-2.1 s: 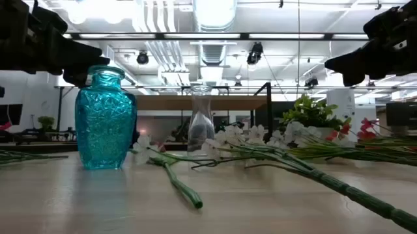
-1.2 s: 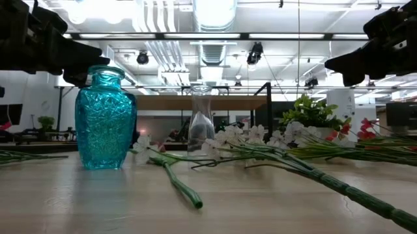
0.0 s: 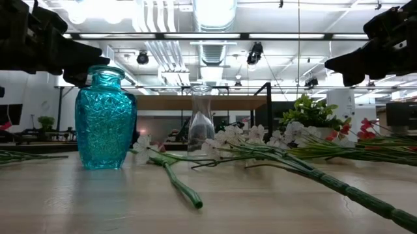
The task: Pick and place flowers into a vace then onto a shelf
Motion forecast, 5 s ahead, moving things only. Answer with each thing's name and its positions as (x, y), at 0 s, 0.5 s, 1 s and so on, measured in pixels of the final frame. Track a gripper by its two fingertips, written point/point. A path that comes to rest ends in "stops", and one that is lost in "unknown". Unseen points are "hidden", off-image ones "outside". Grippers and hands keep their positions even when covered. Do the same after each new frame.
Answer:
robot's right gripper: (325, 64)/(325, 65) (325, 64)/(325, 65) (325, 64)/(325, 65) (325, 64)/(325, 65) (325, 64)/(325, 65) (325, 64)/(325, 64) (325, 46)/(324, 47) (310, 29)/(308, 35) (294, 34)/(294, 45) (299, 55)/(303, 68) (317, 83)/(326, 98)

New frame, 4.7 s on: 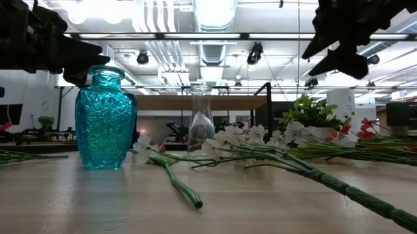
white flower bunch with grassy leaves: (329, 146) (329, 146) (329, 146) (329, 146) (329, 146) (328, 146) (324, 146) (316, 130) (308, 88) (296, 38) (286, 15)
white blossom bunch with thick stem: (274, 161) (274, 161) (274, 161) (274, 161) (274, 161) (274, 161) (275, 161) (277, 160) (284, 156) (283, 141) (274, 116)
robot's right gripper: (304, 61)/(310, 75) (324, 103)/(336, 116) (332, 116)/(346, 122) (352, 151)/(367, 149) (343, 160)/(358, 159) (351, 166)/(363, 164) (355, 165)/(358, 164) (350, 145)/(350, 145) (343, 95)/(343, 95) (319, 43)/(319, 43) outside

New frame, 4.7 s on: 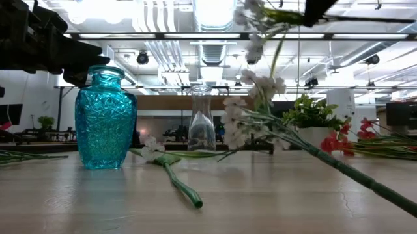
white flower bunch with grassy leaves: (290, 19) (283, 13) (276, 7) (270, 2) hidden (305, 2) (262, 2) (227, 0) (210, 0) (197, 3) (195, 7)
white blossom bunch with thick stem: (280, 132) (270, 106) (260, 79) (259, 79) (283, 140) stops
robot's right gripper: (307, 25)/(307, 25) outside outside outside outside outside (248, 7)/(248, 7) outside (200, 5)/(200, 5) (190, 19)/(190, 19) (191, 33)/(192, 33)

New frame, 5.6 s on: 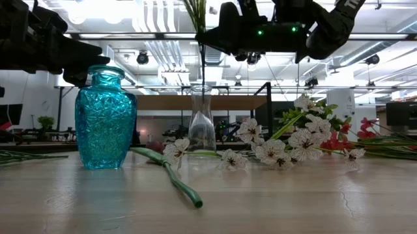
white flower bunch with grassy leaves: (198, 12) (195, 25) (192, 35) (191, 42) (191, 44) (186, 44) (183, 48) (189, 52) stops
robot's right gripper: (196, 38)/(196, 38) (193, 47)/(193, 47) (192, 64)/(192, 64) (190, 65)/(190, 65) (189, 68)/(189, 68) (189, 64)/(191, 66) (186, 62)/(192, 68) (199, 59)/(205, 65) (227, 52)/(230, 60) (262, 70)/(266, 79) (281, 70)/(286, 83)

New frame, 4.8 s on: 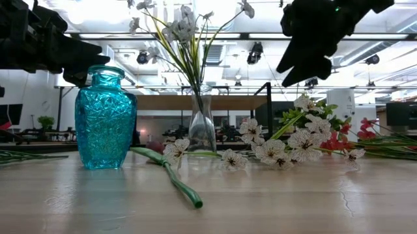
robot's right gripper: (278, 72)/(283, 85) (280, 70)/(278, 77) (287, 19)/(277, 42) outside/(348, 37) outside outside outside outside outside outside outside

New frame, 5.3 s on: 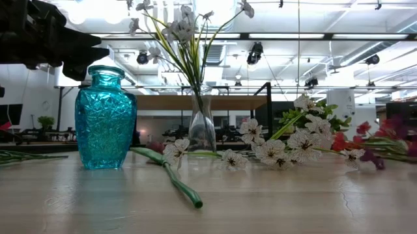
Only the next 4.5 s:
purple flower bunch: (403, 142) (387, 86) (378, 53) hidden hidden (313, 5) (301, 19) (306, 11) (312, 2) (284, 2)
robot's right gripper: outside outside outside outside outside (328, 29)/(328, 29) (317, 49)/(318, 49) (316, 8)/(316, 8) outside (279, 0)/(279, 1)

